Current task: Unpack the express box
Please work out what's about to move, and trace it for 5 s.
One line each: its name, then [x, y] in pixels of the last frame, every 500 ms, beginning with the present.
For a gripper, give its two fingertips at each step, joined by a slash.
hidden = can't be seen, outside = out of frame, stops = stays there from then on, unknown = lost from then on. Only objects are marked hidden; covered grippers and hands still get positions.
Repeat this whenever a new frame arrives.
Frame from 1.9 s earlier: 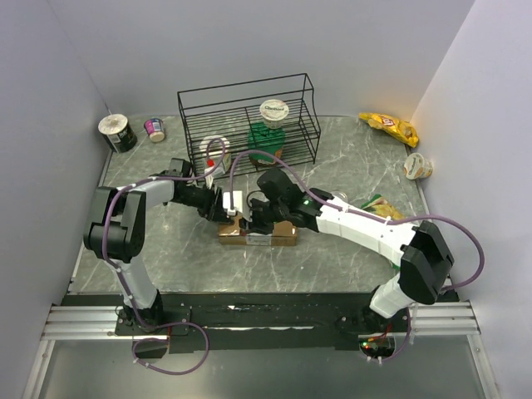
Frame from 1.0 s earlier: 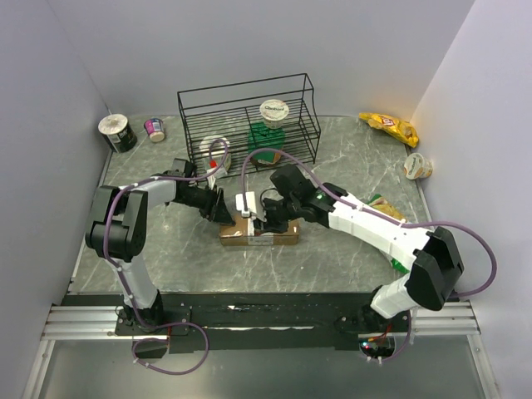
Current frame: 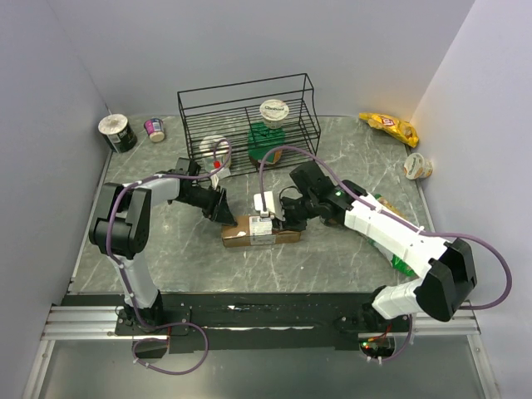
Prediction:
red and black utility knife: [278, 224] [285, 224] [283, 227] [279, 231] [283, 232] [289, 231] [295, 230] [303, 230] [314, 227] [325, 215] hidden
robot's left gripper: [232, 221]/[237, 224] [235, 222]/[239, 225] [239, 205]/[245, 216] [254, 219]/[258, 228] [255, 220]/[259, 228] [256, 222]/[260, 229] [256, 223]/[259, 229] [256, 223]/[260, 229] [258, 223]/[262, 229] [259, 222]/[262, 228] [254, 194]/[260, 209]
robot's right gripper: [277, 229]/[277, 223] [286, 229]/[284, 222] [285, 232]/[283, 226] [276, 237]/[275, 231] [283, 235]/[281, 229] [288, 235]/[286, 229] [294, 235]/[293, 229] [303, 234]/[301, 228] [315, 231]/[315, 224] [328, 214]/[330, 207] [352, 188]/[358, 185]

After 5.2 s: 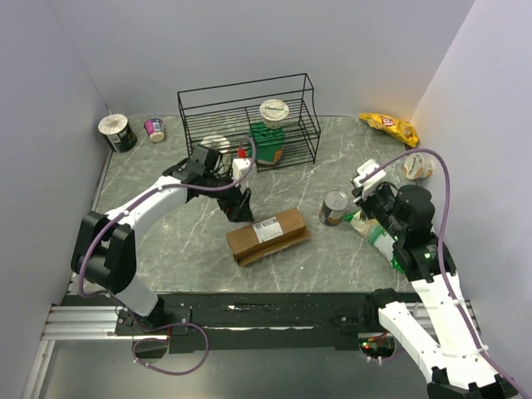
red and black utility knife: hidden hidden [318, 225] [316, 236] [315, 247] [306, 265] stops
robot's left gripper: [245, 202]/[254, 219] [237, 206]/[248, 225] [228, 203]/[241, 221] [229, 204]/[242, 222] [242, 212]/[254, 229] [242, 213]/[255, 229] [243, 218]/[255, 234] [248, 221]/[260, 234] [250, 222]/[261, 233] [250, 222]/[261, 233] [245, 214]/[256, 221]
robot's right gripper: [357, 187]/[362, 183] [335, 216]/[337, 210] [318, 232]/[318, 227] [321, 245]/[319, 229] [314, 257]/[312, 233] [304, 262]/[302, 241] [286, 257]/[283, 238] [294, 269]/[290, 256] [284, 255]/[281, 237] [287, 261]/[284, 248] [287, 258]/[284, 248]

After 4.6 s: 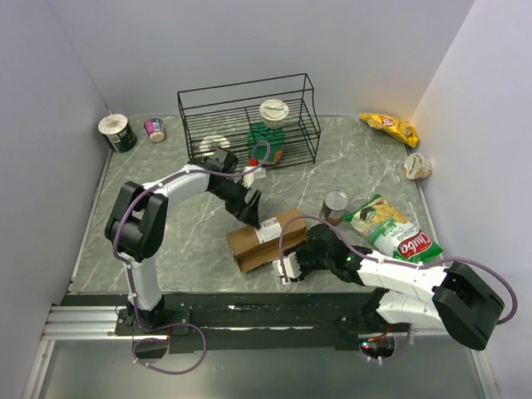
brown cardboard box: [268, 239] [266, 233] [264, 229] [260, 232] [258, 237] [264, 246] [265, 246] [266, 246] [269, 247] stops
pale green oblong case: hidden hidden hidden hidden [260, 229] [263, 238] [264, 239] [264, 239] [267, 239] [271, 237] [273, 241]
robot's left gripper: [248, 218]/[259, 227] [246, 214]/[256, 221] [236, 197]/[247, 214] [234, 204]/[246, 221] [228, 203]/[243, 219] [228, 206]/[242, 222] [228, 220]/[240, 242] [229, 225]/[239, 249] [235, 228]/[244, 248] [239, 232]/[246, 246] [244, 241]/[249, 252]
robot's right gripper: [289, 263]/[286, 251] [285, 253]/[284, 250] [279, 231]/[279, 231] [278, 234]/[278, 234] [291, 255]/[286, 235] [268, 229]/[266, 216] [274, 238]/[276, 221] [274, 240]/[277, 222] [276, 242]/[276, 224] [279, 250]/[274, 235] [275, 251]/[269, 238]

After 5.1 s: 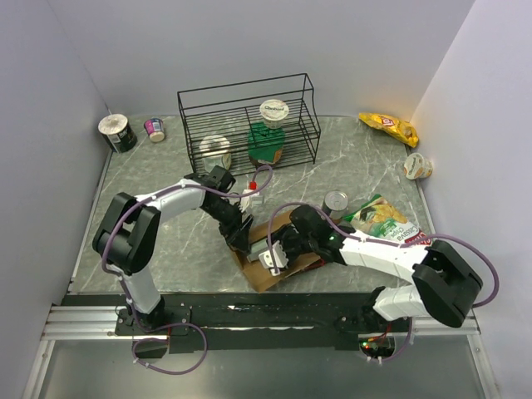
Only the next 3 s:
brown cardboard box: [272, 249] [270, 246] [268, 240] [258, 229] [254, 227] stops
pale green oblong case: [274, 242] [273, 240] [279, 223] [293, 162] [297, 170] [301, 180] [295, 190]
robot's left gripper: [244, 241]/[249, 252] [243, 240]/[248, 250] [242, 236]/[249, 245] [216, 208]/[232, 226] [213, 205]/[229, 225] [200, 203]/[219, 220] [179, 162]/[204, 172]
robot's right gripper: [274, 251]/[267, 238] [270, 241]/[270, 241] [282, 225]/[282, 225] [301, 164]/[301, 164] [298, 166]/[299, 166] [295, 173]/[312, 163] [327, 150]/[355, 143]

